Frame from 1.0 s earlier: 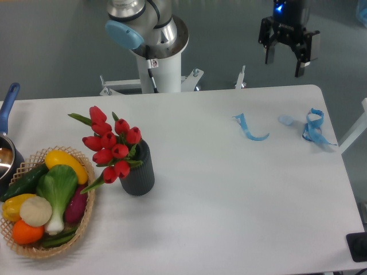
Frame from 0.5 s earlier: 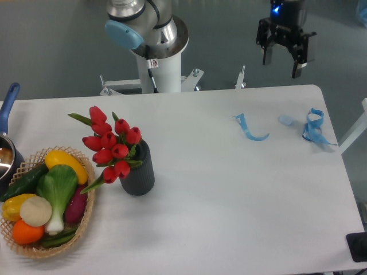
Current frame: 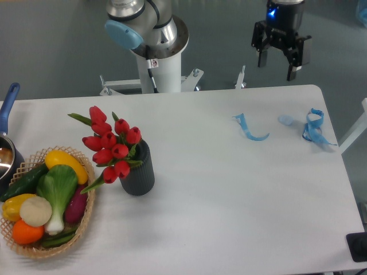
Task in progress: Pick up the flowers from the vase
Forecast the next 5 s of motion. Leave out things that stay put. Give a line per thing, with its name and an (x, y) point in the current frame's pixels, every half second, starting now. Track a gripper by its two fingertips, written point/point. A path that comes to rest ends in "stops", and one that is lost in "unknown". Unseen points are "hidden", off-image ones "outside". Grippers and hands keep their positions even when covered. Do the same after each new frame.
red tulip bouquet: (113, 147) (113, 147) (113, 147) (113, 147) (113, 147) (113, 147) (112, 147) (110, 146) (113, 146) (117, 142) (109, 121)
gripper: (290, 78)/(263, 66) (262, 104)/(232, 90) (214, 122)/(186, 103) (180, 132)/(155, 110) (150, 142)/(129, 117) (145, 149)/(127, 124) (128, 159)/(113, 132) (125, 160)/(115, 144) (126, 158)/(119, 147) (133, 155)/(125, 145) (123, 136)/(113, 126)

